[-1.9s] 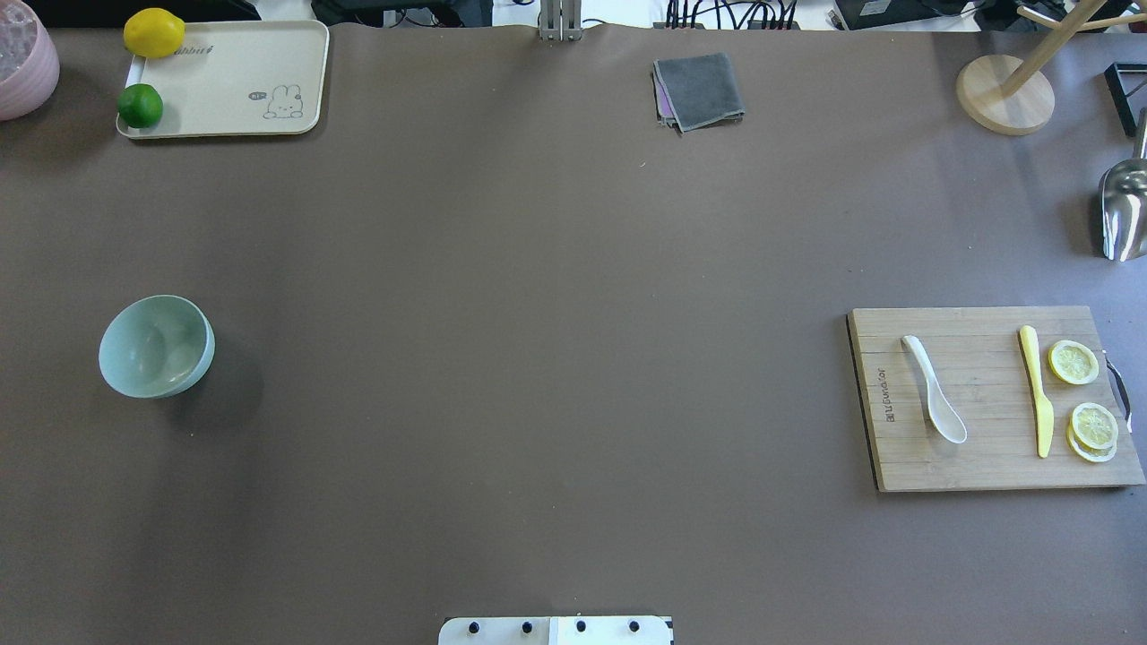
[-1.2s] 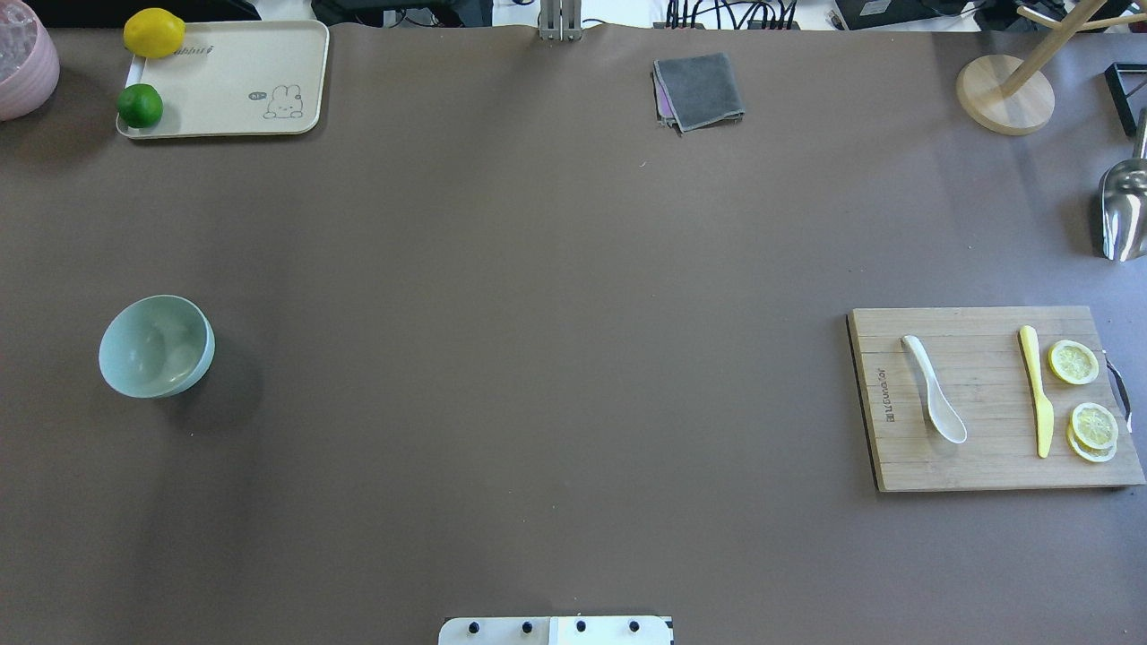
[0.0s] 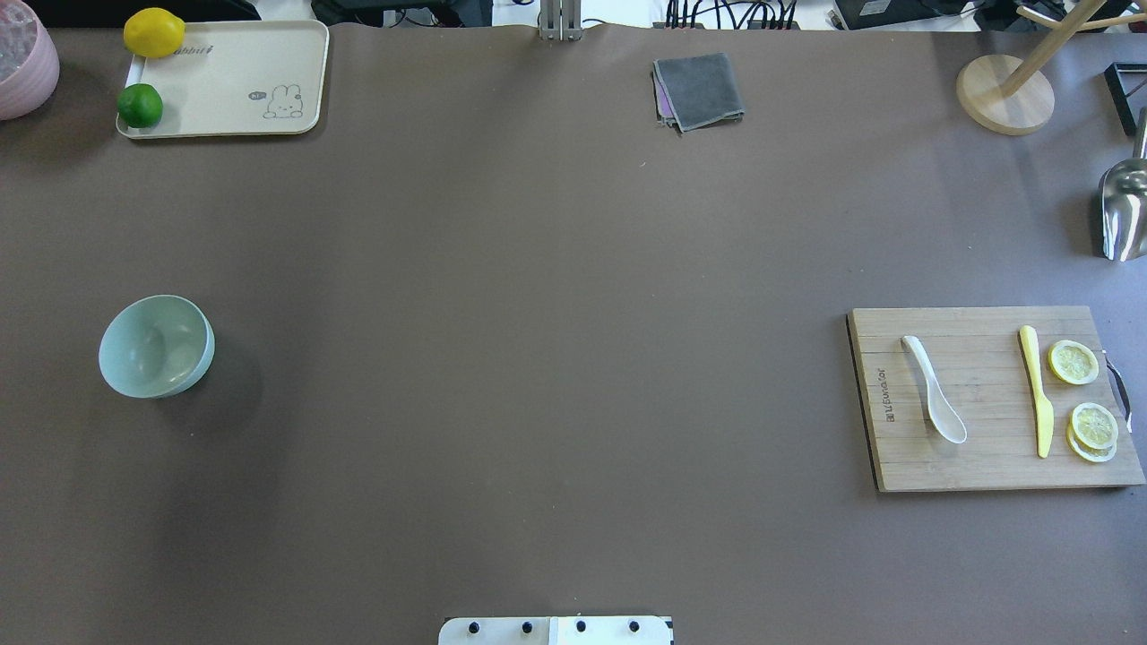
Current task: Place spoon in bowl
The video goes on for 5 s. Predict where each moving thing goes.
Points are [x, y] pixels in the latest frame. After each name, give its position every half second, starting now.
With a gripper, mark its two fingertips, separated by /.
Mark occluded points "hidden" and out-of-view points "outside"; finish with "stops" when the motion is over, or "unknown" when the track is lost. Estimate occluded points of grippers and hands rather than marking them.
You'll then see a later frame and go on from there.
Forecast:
light green bowl: [156, 346] [156, 346] [156, 346] [156, 346] [204, 322] [273, 287] [361, 258] [481, 295] [543, 317] [564, 332] [575, 342]
robot's left gripper: outside outside/[29, 295] [46, 314]/[104, 317] [86, 331]/[134, 336] [109, 338]/[136, 342] [185, 301]/[187, 301] [315, 272]/[317, 271] [434, 310]/[436, 309] [494, 331]/[496, 330] [523, 347]/[525, 346] [527, 353]/[530, 352]
robot's right gripper: outside outside outside outside outside outside [1061, 305]/[1122, 297] [976, 336]/[1039, 328] [934, 369]/[997, 358] [911, 376]/[972, 364] [896, 377]/[950, 367]

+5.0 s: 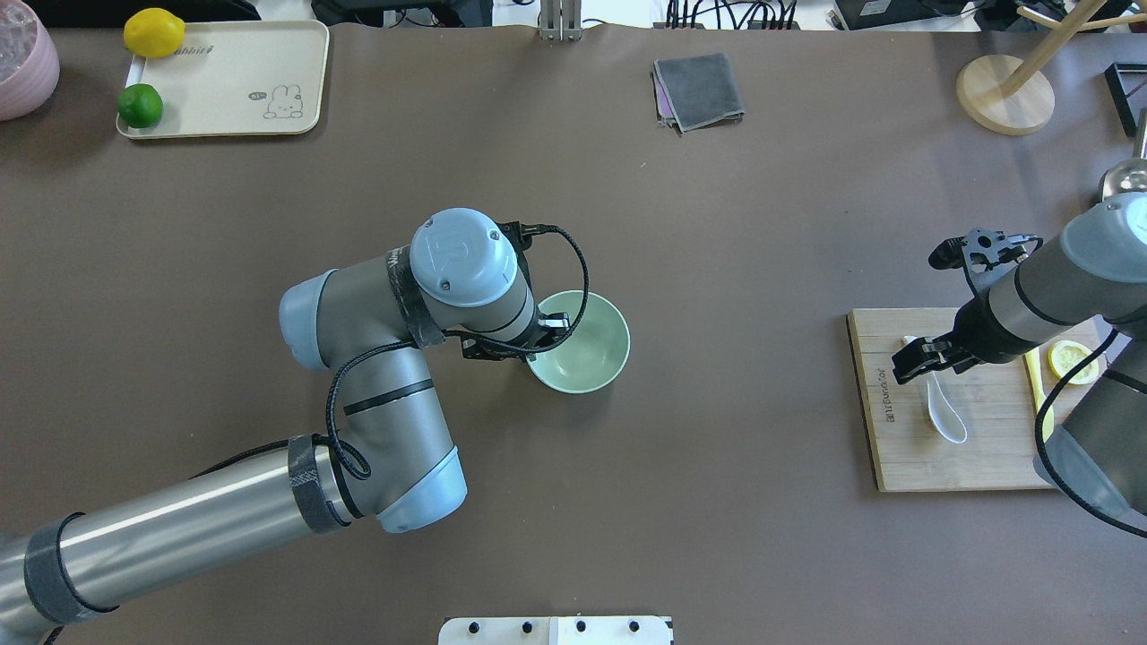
white ceramic spoon: [937, 394] [936, 394] [916, 385] [861, 359] [791, 332] [650, 299] [599, 310] [583, 326] stops
robot's left gripper: [528, 353]/[530, 352] [526, 354]/[530, 353] [507, 351]/[553, 342] [412, 295]/[482, 285] [231, 241]/[300, 247] [106, 221]/[174, 235] [96, 221]/[163, 236] [97, 225]/[164, 239] [97, 228]/[163, 241] [75, 223]/[143, 236] outside
robot's right gripper: [896, 377]/[952, 366] [904, 378]/[940, 371] [915, 375]/[926, 373] [894, 357]/[906, 355] [773, 297]/[785, 297] [640, 259]/[652, 261] [599, 273]/[611, 277] [586, 293]/[598, 297] [569, 287]/[610, 301] [636, 257]/[704, 273] [900, 225]/[972, 228]

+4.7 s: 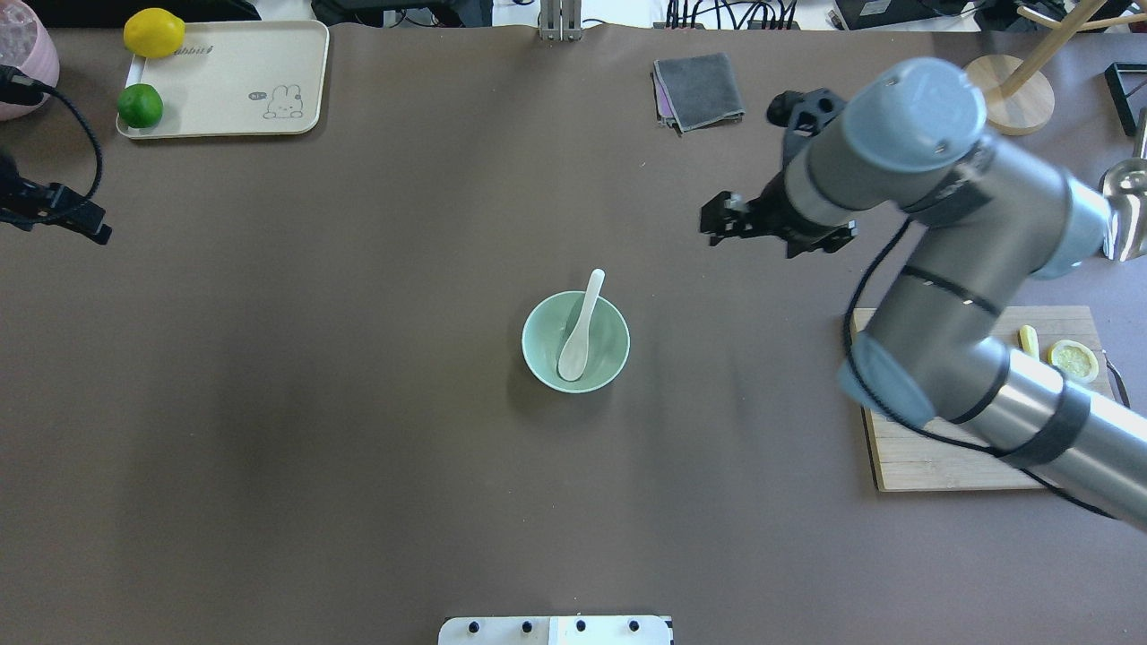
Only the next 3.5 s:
robot's left gripper: [33, 224]/[103, 238] outside outside outside outside outside outside outside
robot's right gripper: [715, 239]/[785, 250] [1005, 244]/[1076, 240] outside outside outside stops

